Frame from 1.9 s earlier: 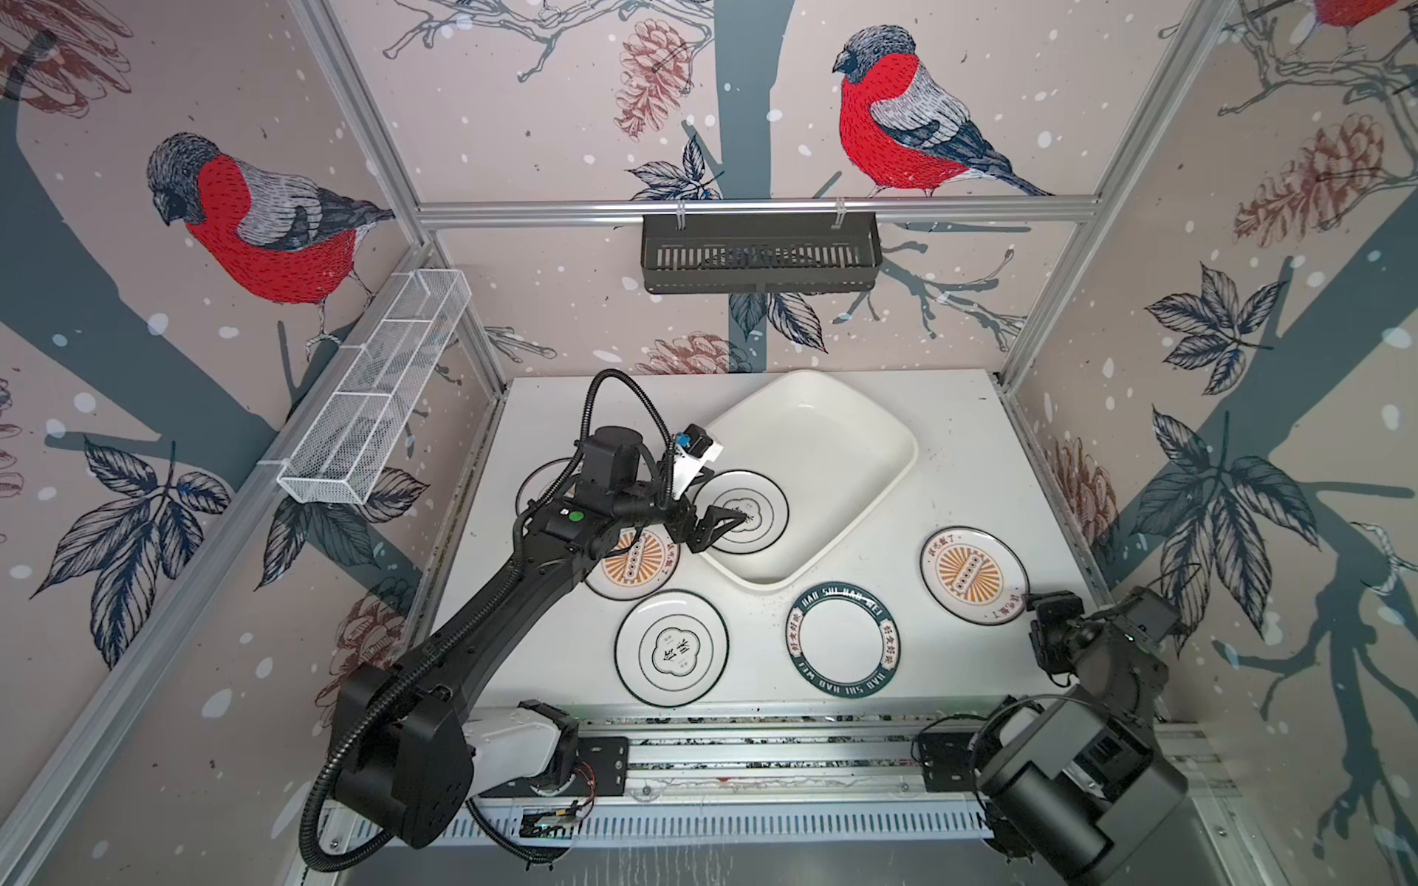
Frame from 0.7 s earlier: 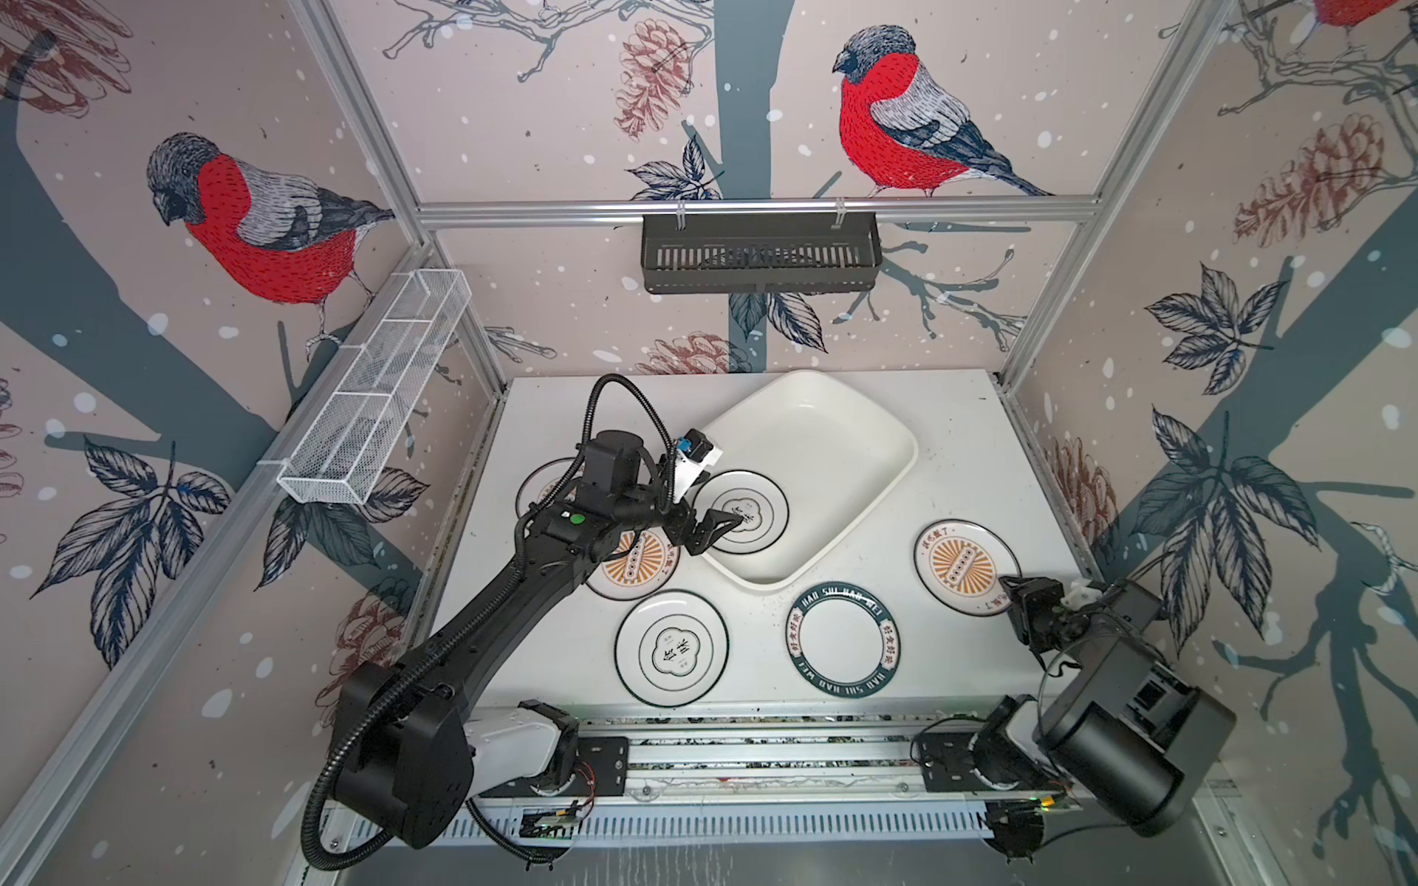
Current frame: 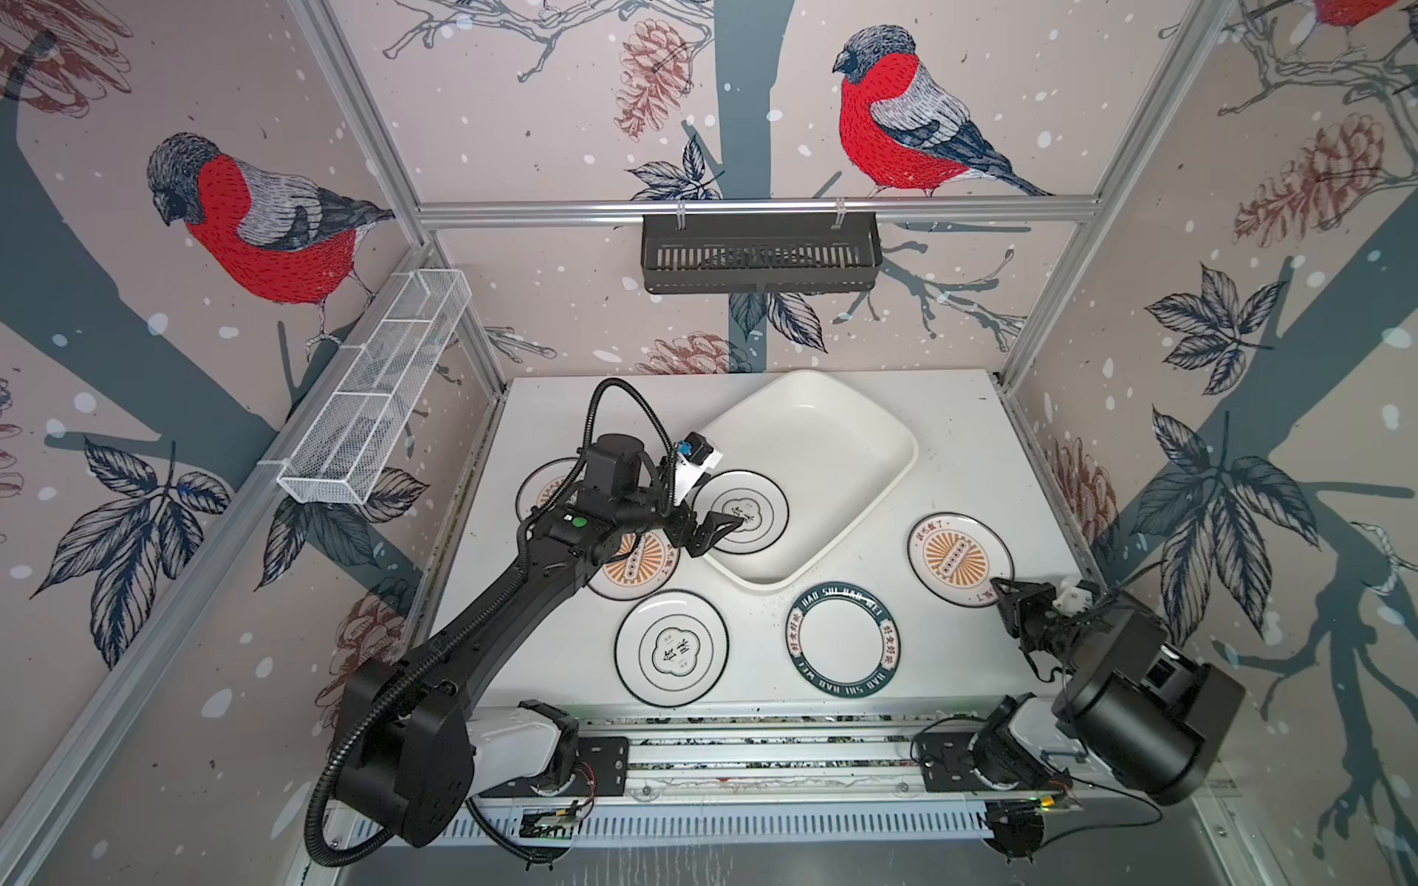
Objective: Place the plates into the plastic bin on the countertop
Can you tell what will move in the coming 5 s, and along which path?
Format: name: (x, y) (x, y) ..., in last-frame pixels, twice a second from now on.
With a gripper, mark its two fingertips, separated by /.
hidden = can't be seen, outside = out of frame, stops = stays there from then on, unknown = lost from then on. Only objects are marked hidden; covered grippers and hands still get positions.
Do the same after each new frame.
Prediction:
orange sunburst plate: (962, 558) (959, 558) (967, 554) (980, 544) (988, 528) (970, 493) (915, 446) (843, 458) (771, 470) (756, 498) (751, 503)
robot's left gripper: (711, 480)/(741, 521) (712, 479)/(741, 520) (712, 477)/(741, 518) (709, 465)/(741, 506) (707, 461)/(739, 502) (707, 461)/(739, 502) (698, 465)/(732, 507) (678, 468)/(716, 508) stops
robot's right gripper: (993, 582)/(994, 594) (993, 588)/(993, 592) (992, 589)/(992, 591) (1016, 574)/(1016, 575) (1021, 560)/(1021, 561) (1009, 522)/(1010, 523) (951, 462)/(951, 463) (855, 440)/(856, 441) (809, 459)/(810, 460) (791, 480)/(792, 481) (784, 487)/(785, 487)

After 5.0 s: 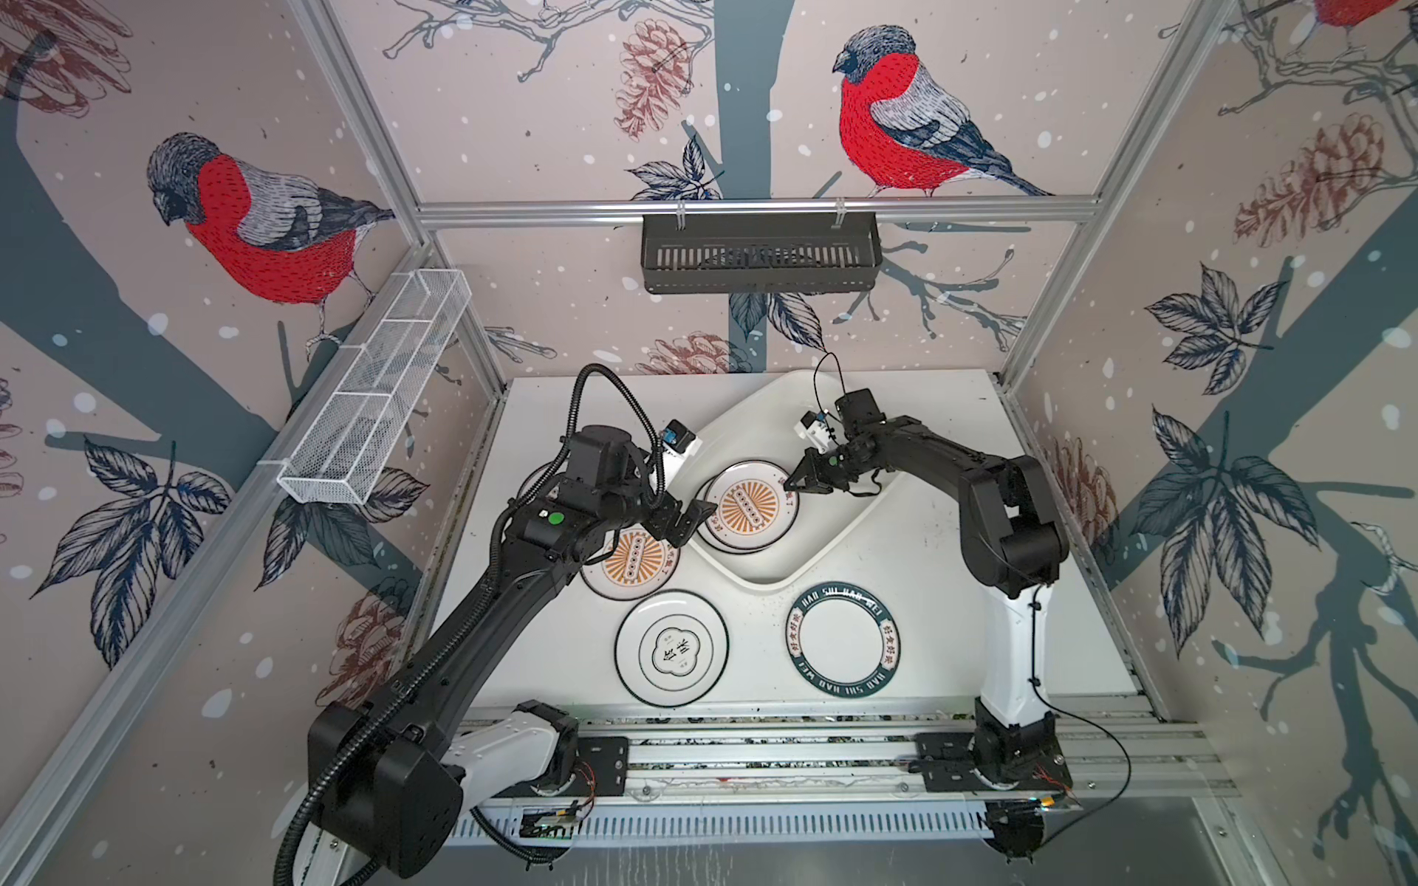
robot's right gripper: (784, 487)/(785, 487) (784, 488)/(788, 489) (783, 489)/(789, 490) (779, 486)/(786, 488) (780, 481)/(789, 482) (825, 464)/(839, 466) (812, 585)/(828, 584) (838, 592)/(861, 596) (794, 659)/(812, 659) (780, 690)/(799, 690) (784, 675)/(805, 677)

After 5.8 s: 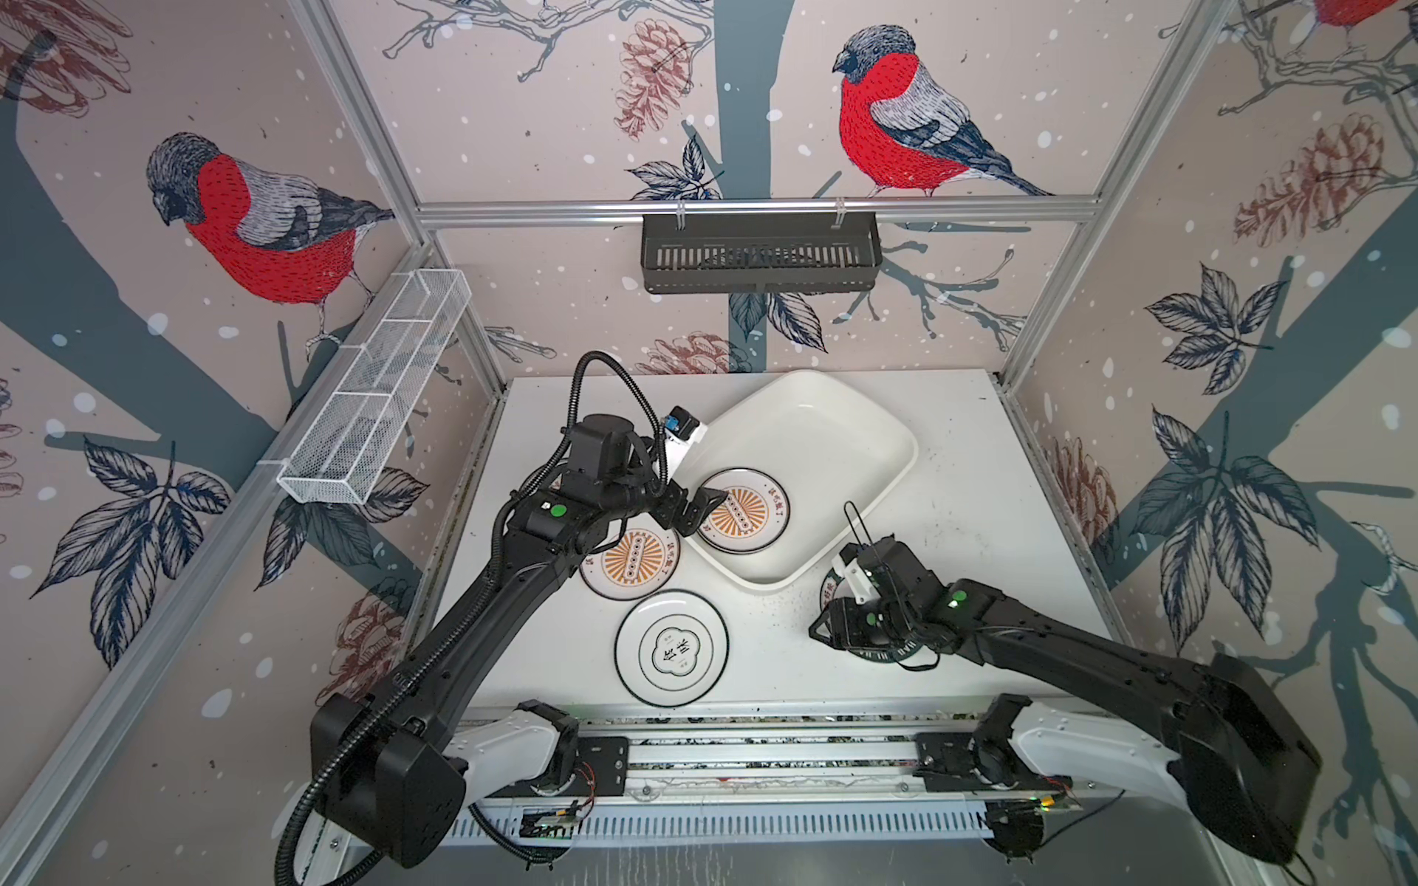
green-rimmed plate: (873, 609) (875, 609) (875, 609) (875, 609) (874, 608) (873, 607) (873, 605) (878, 595) (893, 588) (914, 572) (936, 556)
robot's right gripper: (811, 633)/(832, 635) (840, 603)/(862, 610) (917, 577)/(938, 596) (920, 611)/(938, 631) (907, 616)/(921, 633) (916, 619)/(923, 629) (915, 619)/(920, 626) (919, 618)/(920, 620) (937, 602)/(938, 603) (956, 591)/(957, 593) (984, 570)/(985, 572)

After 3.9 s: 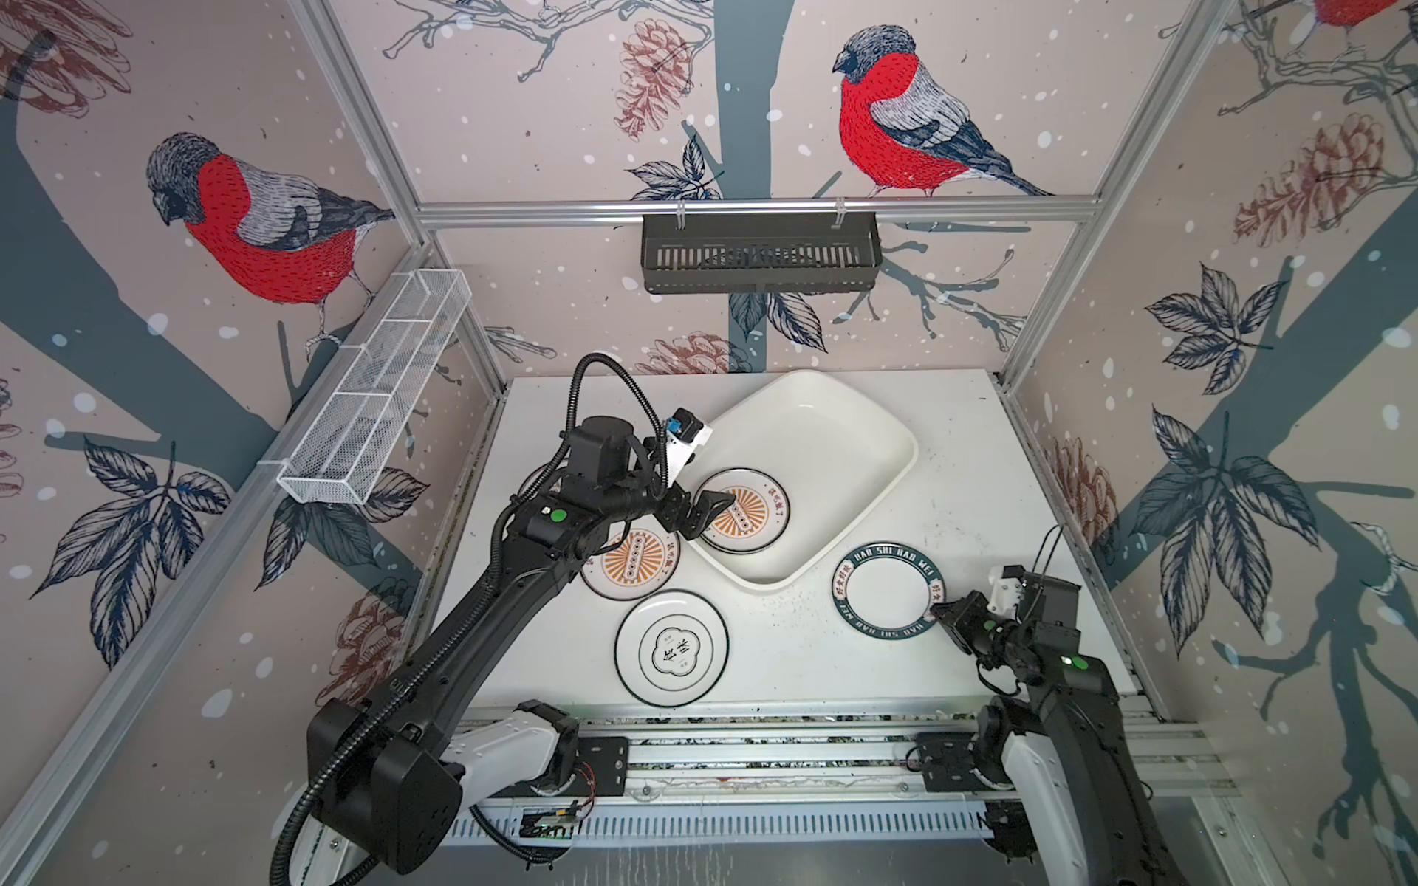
green-rimmed plate: (889, 591) (910, 575) (931, 559) (953, 543) (953, 509) (911, 472) (813, 465) (760, 485) (754, 500) stops
robot's left gripper: (696, 458)/(733, 498) (695, 456)/(732, 496) (695, 456)/(732, 496) (696, 456)/(733, 496) (694, 456)/(732, 495) (683, 442)/(725, 477) (672, 424)/(717, 457) (668, 423)/(714, 454) (667, 431)/(711, 462) stops
robot's right gripper: (933, 607)/(934, 608) (951, 593)/(952, 594) (978, 574)/(979, 575) (997, 562)/(998, 564) (1008, 523)/(1009, 525) (956, 478)/(957, 479) (858, 463)/(859, 464) (801, 469)/(802, 469) (792, 482)/(793, 482) (788, 487)/(789, 487) (787, 492)/(790, 493)

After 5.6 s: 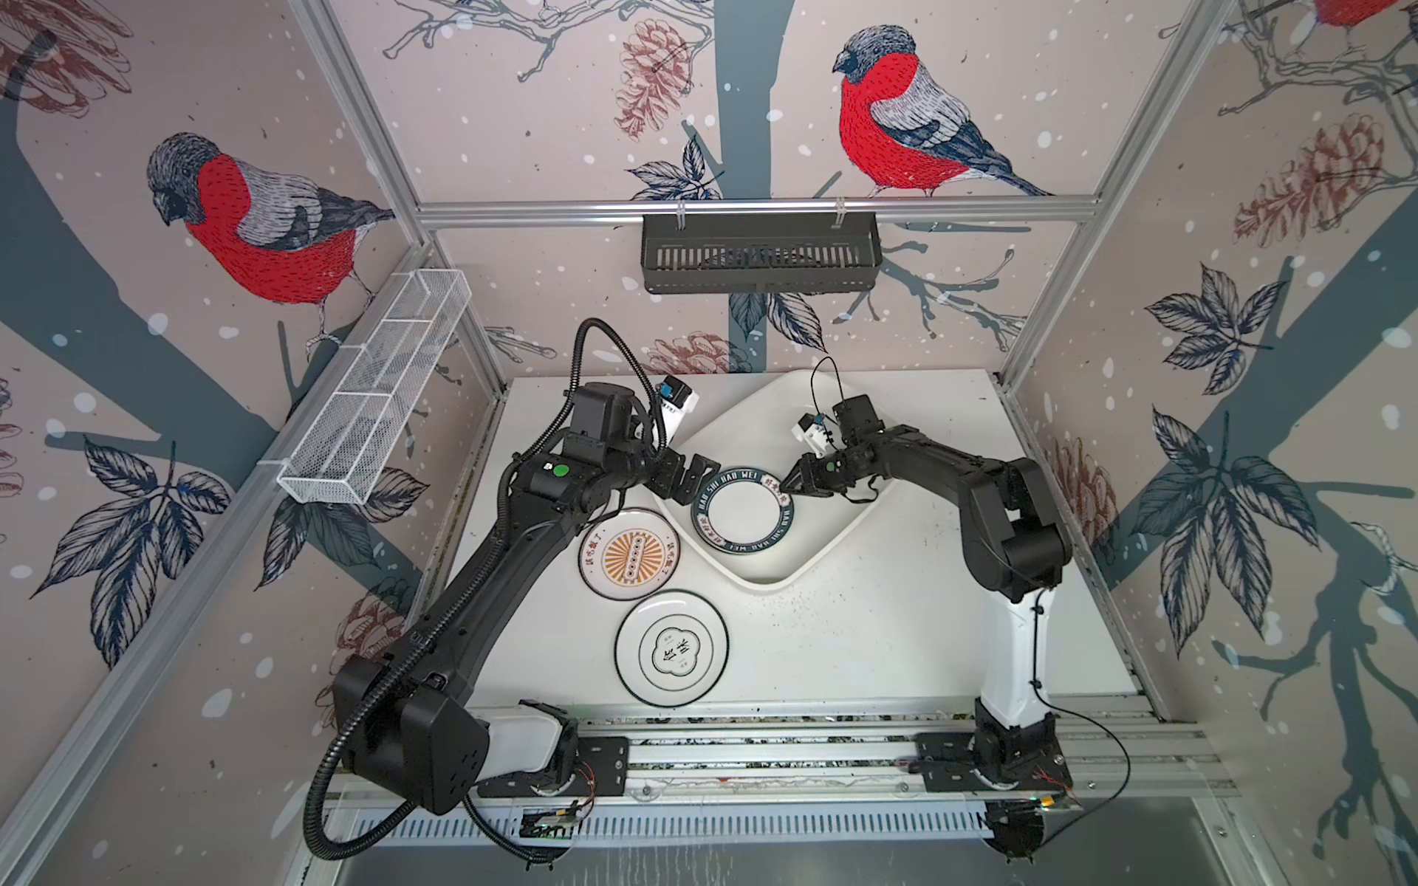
robot's left gripper: (674, 438)/(717, 467) (666, 441)/(711, 468) (609, 446)/(661, 453) (573, 492)/(620, 476) (549, 525)/(590, 498) (536, 543)/(571, 509) (529, 550)/(560, 515) (535, 545)/(559, 516) (540, 530)/(559, 507) (542, 518)/(556, 501) (546, 508)/(556, 497)
robot's right gripper: (779, 488)/(786, 490) (777, 485)/(785, 486) (775, 485)/(784, 487) (811, 454)/(819, 456) (825, 467)/(833, 469) (826, 474)/(833, 477) (822, 471)/(829, 474) (819, 470)/(826, 473) (815, 470)/(821, 474) stops

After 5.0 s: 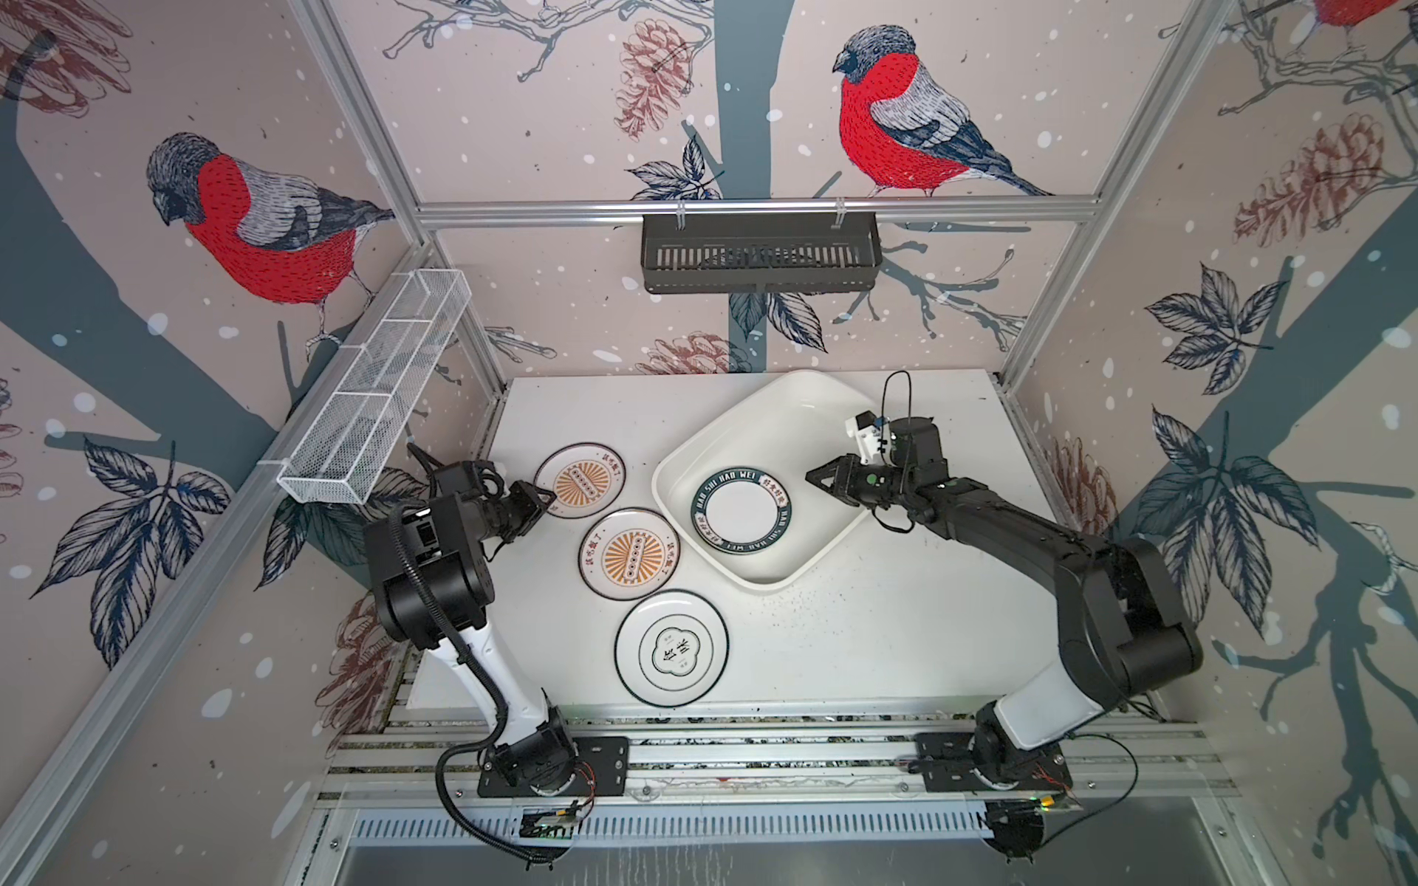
orange sunburst plate: (581, 481) (585, 476) (589, 475) (591, 472) (592, 462) (602, 442) (623, 417) (684, 406) (759, 427) (806, 439) (820, 436)
robot's left gripper: (547, 508)/(556, 496) (552, 502)/(557, 494) (554, 497)/(556, 496) (556, 492)/(557, 491) (557, 481)/(558, 481) (569, 464)/(569, 463) (584, 438)/(585, 437) (644, 418)/(645, 417) (719, 428)/(719, 427) (767, 435)/(768, 434) (785, 430)/(786, 430)
robot's right gripper: (806, 476)/(811, 480) (803, 475)/(807, 478) (798, 475)/(803, 478) (795, 475)/(800, 478) (795, 470)/(799, 472) (797, 463)/(801, 465) (809, 443)/(813, 446) (845, 430)/(850, 432) (874, 447)/(879, 449) (891, 467)/(896, 470) (894, 475)/(900, 479)

